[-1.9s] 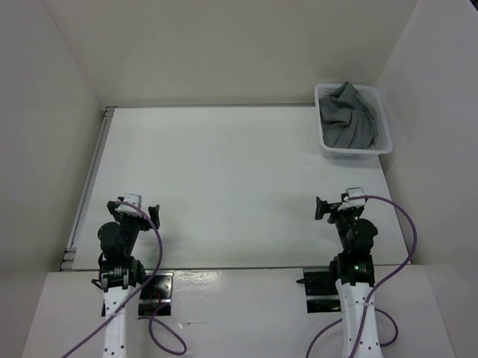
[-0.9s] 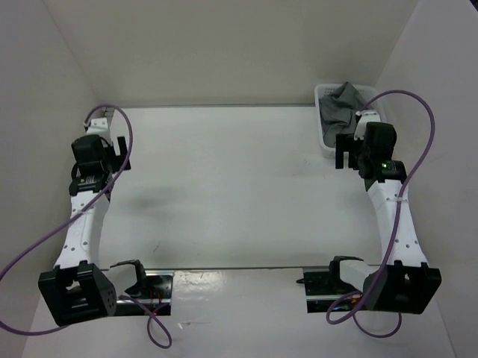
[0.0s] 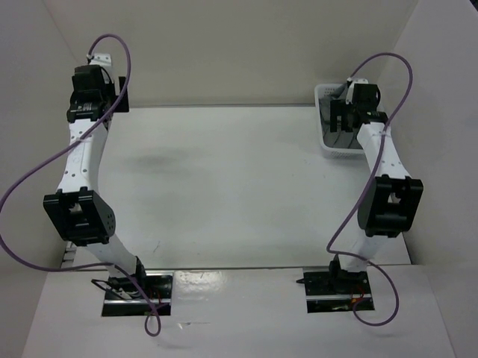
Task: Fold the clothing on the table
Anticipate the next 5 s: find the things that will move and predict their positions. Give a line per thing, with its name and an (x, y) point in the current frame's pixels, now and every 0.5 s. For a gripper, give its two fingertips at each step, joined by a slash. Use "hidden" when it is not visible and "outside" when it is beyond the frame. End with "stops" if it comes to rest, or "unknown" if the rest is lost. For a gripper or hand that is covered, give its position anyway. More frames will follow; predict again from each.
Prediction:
grey pleated skirt: (347, 119) (347, 119) (347, 120) (347, 121) (347, 121) (346, 120) (343, 115) (311, 97) (265, 143) (235, 173) (235, 173)
robot's left gripper: (92, 102)/(121, 101) (101, 119)/(130, 119) (104, 156)/(129, 155) (108, 160)/(132, 157) (113, 169)/(137, 166) (113, 173)/(137, 171) (112, 174)/(137, 173) (114, 174)/(138, 172) (114, 174)/(139, 173) (122, 179)/(146, 180) (163, 179)/(183, 188)
robot's right gripper: (337, 127)/(362, 125) (331, 121)/(355, 121) (335, 130)/(355, 130) (347, 130)/(347, 130) (340, 105)/(364, 107) (332, 126)/(346, 127) (344, 109)/(344, 109) (274, 66)/(275, 65) (250, 104)/(257, 95) (269, 131)/(291, 120) (277, 150)/(298, 138)

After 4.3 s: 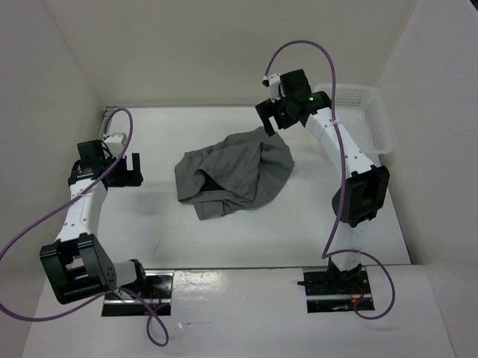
grey pleated skirt: (235, 173) (235, 173) (235, 173) (235, 173) (236, 173) (239, 171) (243, 165) (246, 161) stops
robot's left gripper: (117, 178)/(142, 178) (156, 178)/(177, 187) (154, 178)/(176, 187) (154, 187)/(176, 192) (173, 195)/(186, 197) (185, 202)/(187, 202) (190, 192)/(190, 192) (187, 167)/(187, 167) (187, 176)/(187, 176) stops
robot's right gripper: (267, 131)/(288, 119) (274, 146)/(295, 134) (283, 160)/(304, 147) (282, 160)/(302, 147) (282, 161)/(302, 148) (283, 160)/(304, 147) (284, 160)/(304, 147) (262, 167)/(279, 152) (241, 183)/(253, 165) (240, 183)/(250, 167) (246, 179)/(247, 177)

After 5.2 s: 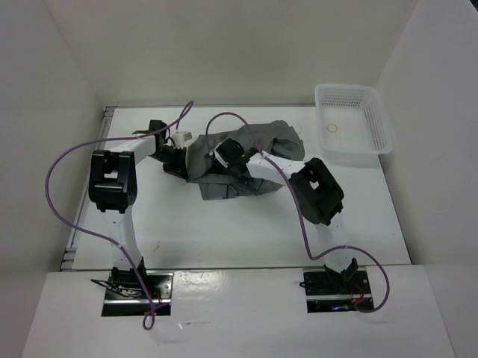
grey pleated skirt: (246, 160) (244, 158) (260, 164) (261, 165) (261, 165) (259, 160) (256, 150) (254, 148) (253, 148) (252, 150) (251, 154)
robot's left gripper: (188, 179)/(188, 179) (189, 179)/(189, 179) (189, 179)/(189, 179) (180, 176)/(196, 179) (177, 178)/(194, 181) (172, 186)/(190, 189) (162, 173)/(181, 176) (180, 164)/(194, 163) (188, 147)/(198, 147) (198, 155)/(205, 155) (201, 170)/(201, 170)
robot's right gripper: (249, 175)/(249, 175) (272, 145)/(272, 145) (293, 171)/(295, 170) (292, 178)/(306, 166) (263, 169)/(276, 159) (240, 182)/(252, 172) (223, 155)/(235, 146) (248, 154)/(261, 140) (288, 171)/(303, 160) (289, 167)/(304, 156) (287, 168)/(303, 156)

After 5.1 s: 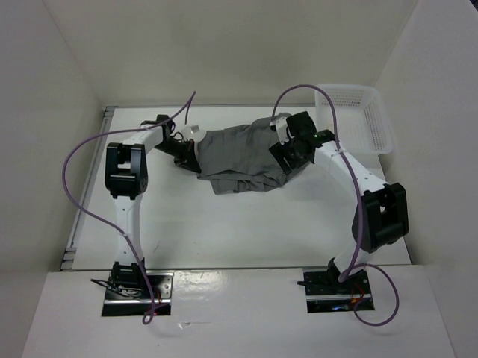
grey pleated skirt: (250, 155) (249, 158) (246, 159) (246, 157) (247, 155) (249, 158) (247, 157) (238, 174) (239, 174) (240, 175) (244, 169)
robot's left gripper: (201, 172)/(201, 172) (196, 176)/(196, 176) (195, 179)/(195, 179) (195, 180)/(195, 180) (195, 167)/(195, 167) (195, 137)/(195, 137) (181, 116)/(181, 116) (165, 157)/(165, 157) (179, 148)/(179, 148) (197, 135)/(197, 135) (196, 119)/(197, 119)
robot's right gripper: (284, 170)/(300, 159) (275, 184)/(288, 178) (274, 183)/(286, 180) (271, 183)/(281, 180) (275, 170)/(276, 170) (284, 132)/(286, 131) (305, 123)/(307, 121) (311, 151)/(313, 149) (299, 149)/(301, 147) (286, 143)/(288, 142) (282, 127)/(283, 127)

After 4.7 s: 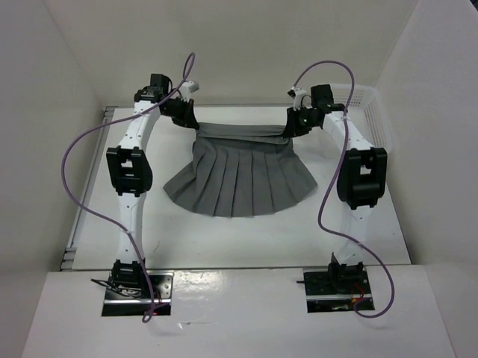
grey pleated skirt: (240, 174) (247, 166) (253, 162) (255, 168) stops
robot's left gripper: (198, 127)/(198, 127) (196, 118)/(197, 118) (192, 125)/(192, 126) (198, 163)/(199, 163) (215, 163)/(218, 163) (218, 147)/(230, 149) (204, 145)/(220, 147) (214, 150)/(227, 152) (216, 149)/(228, 150) (222, 150)/(230, 151) (226, 148)/(227, 148)
robot's right gripper: (285, 136)/(286, 135) (282, 122)/(283, 121) (290, 133)/(291, 132) (285, 158)/(299, 151) (286, 164)/(301, 156) (289, 167)/(304, 159) stops

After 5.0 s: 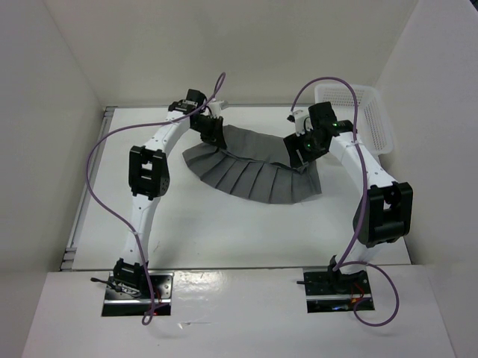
grey pleated skirt: (256, 166) (256, 166) (249, 170) (248, 170) (247, 170) (247, 170) (246, 171) (246, 166) (245, 159) (246, 171) (240, 183)
robot's left gripper: (226, 148)/(226, 148) (224, 148)/(224, 148) (215, 158)/(215, 158) (213, 158)/(213, 158) (213, 158)/(213, 158) (213, 158)/(213, 158) (213, 160)/(213, 160) (212, 155)/(212, 155) (206, 114)/(206, 114) (197, 147)/(197, 147) (187, 156)/(187, 156)
robot's right gripper: (291, 166)/(307, 158) (289, 186)/(304, 180) (286, 175)/(300, 172) (289, 171)/(303, 170) (287, 163)/(300, 162) (288, 163)/(296, 162) (289, 167)/(292, 167) (293, 157)/(293, 157) (299, 130)/(299, 130) (298, 138)/(298, 138) (288, 159)/(288, 159)

